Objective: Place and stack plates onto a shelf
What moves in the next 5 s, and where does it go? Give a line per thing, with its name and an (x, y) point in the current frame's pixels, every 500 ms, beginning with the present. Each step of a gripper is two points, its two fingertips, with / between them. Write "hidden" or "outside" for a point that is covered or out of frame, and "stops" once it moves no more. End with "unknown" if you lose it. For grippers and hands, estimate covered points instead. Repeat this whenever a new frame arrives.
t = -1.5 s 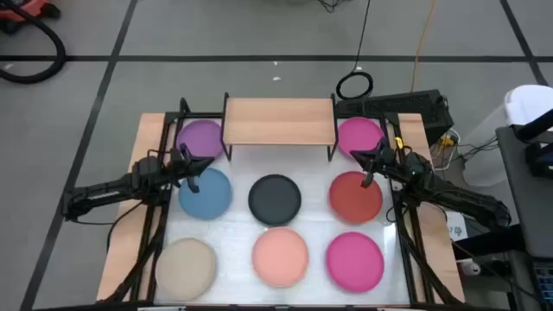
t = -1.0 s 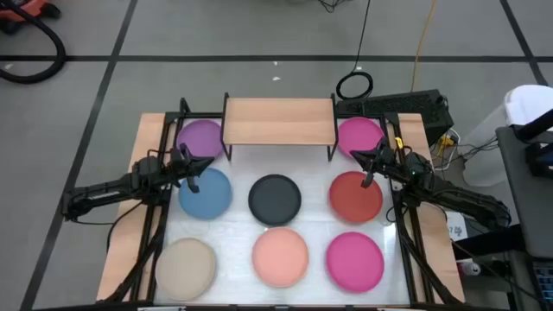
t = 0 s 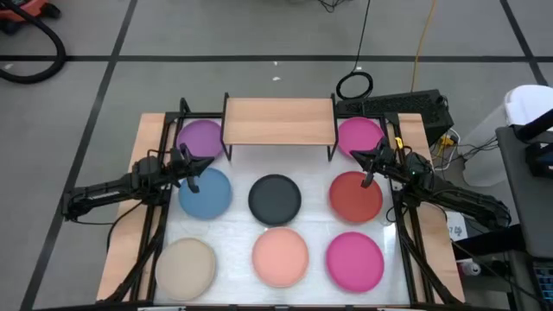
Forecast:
robot's right gripper: (349, 154)/(349, 153) (349, 154)/(349, 153) (349, 154)/(349, 153) (349, 154)/(349, 153) (349, 154)/(349, 153) (349, 153)/(349, 153) (354, 147)/(354, 147) (343, 152)/(343, 151) (320, 177)/(320, 170) (303, 204)/(302, 195) (297, 214)/(294, 205)

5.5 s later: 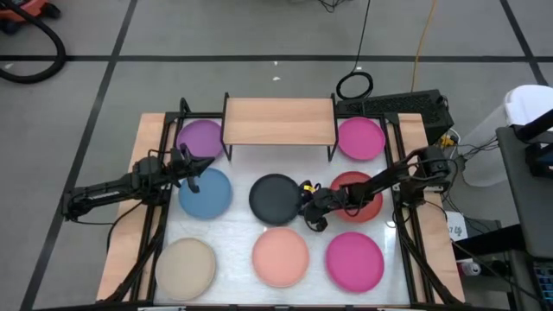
black plate: (276, 199) (284, 177) (290, 153) (297, 128) (301, 118) (304, 116) stops
robot's right gripper: (295, 210)/(293, 205) (284, 214)/(284, 213) (295, 155)/(295, 155) (297, 139)/(297, 139) (294, 137)/(295, 135) (295, 138)/(296, 133) (299, 134)/(301, 130) (299, 140)/(300, 136) (299, 145)/(300, 142) (297, 149)/(298, 145) (296, 150)/(297, 146)

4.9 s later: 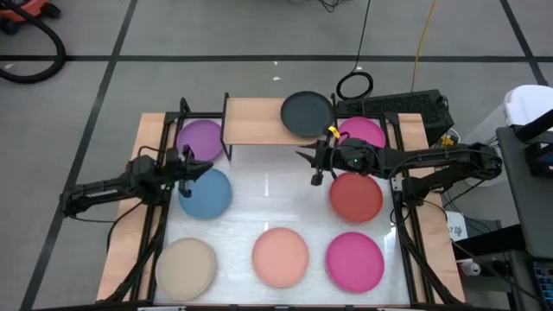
blue plate: (205, 193) (205, 193) (205, 193) (205, 193) (205, 193) (205, 190) (233, 178) (283, 138) (304, 109) (308, 108) (308, 113)
robot's left gripper: (213, 165)/(213, 165) (219, 176)/(219, 176) (221, 200)/(221, 200) (219, 203)/(221, 209) (220, 208)/(222, 217) (213, 208)/(214, 212) (231, 205)/(231, 206) (276, 159)/(276, 160) (289, 128)/(289, 128) (295, 123)/(294, 126) (293, 119)/(291, 128)
robot's right gripper: (296, 151)/(297, 147) (296, 151)/(298, 147) (296, 153)/(297, 149) (294, 156)/(295, 152) (294, 157)/(295, 153) (294, 157)/(295, 153) (311, 146)/(313, 142) (328, 145)/(331, 141) (337, 142)/(339, 138) stops

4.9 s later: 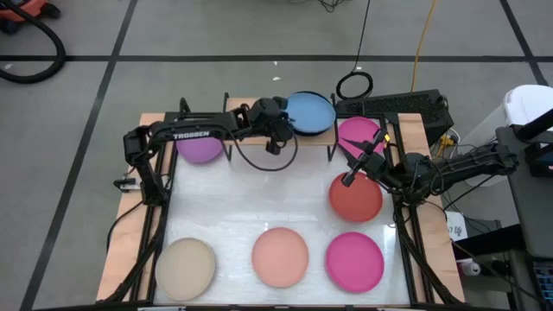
magenta plate: (360, 138) (360, 138) (360, 138) (360, 138) (360, 138) (360, 138) (360, 138) (361, 137) (366, 124) (368, 99) (319, 99)
robot's left gripper: (294, 121)/(292, 129) (284, 111)/(285, 123) (256, 125)/(259, 138) (245, 142)/(248, 153) (239, 145)/(242, 156) stops
robot's right gripper: (337, 142)/(340, 138) (336, 143)/(339, 139) (340, 134)/(343, 131) (336, 134)/(339, 131) (330, 168)/(331, 164) (351, 167)/(353, 164) (352, 160)/(355, 155) (356, 156)/(360, 150) (358, 152)/(358, 152) (352, 118)/(352, 118) (309, 124)/(309, 124)

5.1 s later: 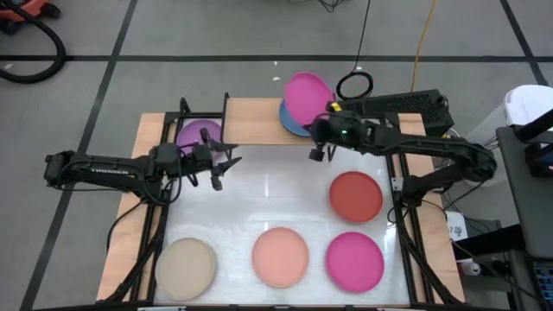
beige plate: (186, 269) (186, 269) (186, 269) (186, 269) (186, 269) (186, 269) (197, 274) (245, 195) (286, 134) (303, 112) (304, 112)
robot's left gripper: (239, 146)/(242, 157) (238, 145)/(242, 156) (235, 162)/(237, 173) (206, 208)/(204, 218) (204, 229)/(201, 238) (203, 240)/(201, 249) (204, 246)/(204, 246) (246, 187)/(246, 188) (272, 105)/(272, 105) (287, 92)/(288, 93) (290, 76)/(293, 80)
robot's right gripper: (304, 126)/(304, 126) (300, 129)/(302, 124) (311, 129)/(315, 120) (310, 143)/(313, 133) (311, 149)/(315, 140) (312, 151)/(315, 142) (322, 148)/(326, 139) (339, 147)/(342, 137) (341, 145)/(345, 135) (336, 152)/(339, 142) (337, 150)/(340, 140)

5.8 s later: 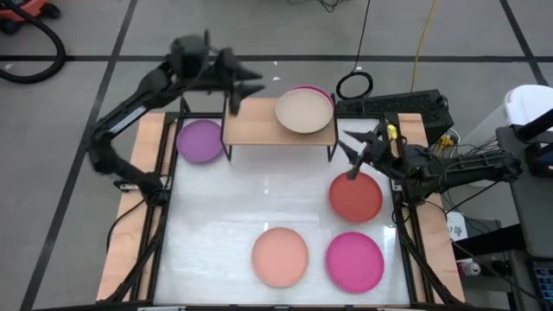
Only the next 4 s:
red plate: (355, 197) (355, 197) (355, 197) (355, 197) (355, 197) (355, 197) (355, 197) (339, 194) (309, 187)
robot's left gripper: (262, 77)/(264, 86) (224, 118)/(226, 125) (224, 132)/(226, 139) (224, 132)/(226, 139) (225, 133)/(226, 140) stops
robot's right gripper: (337, 140)/(342, 132) (321, 139)/(326, 131) (300, 134)/(301, 131) (303, 127)/(303, 127) (325, 162)/(326, 157) (335, 206)/(335, 198) (332, 211)/(333, 204) (335, 207)/(336, 205) (315, 214)/(315, 214)

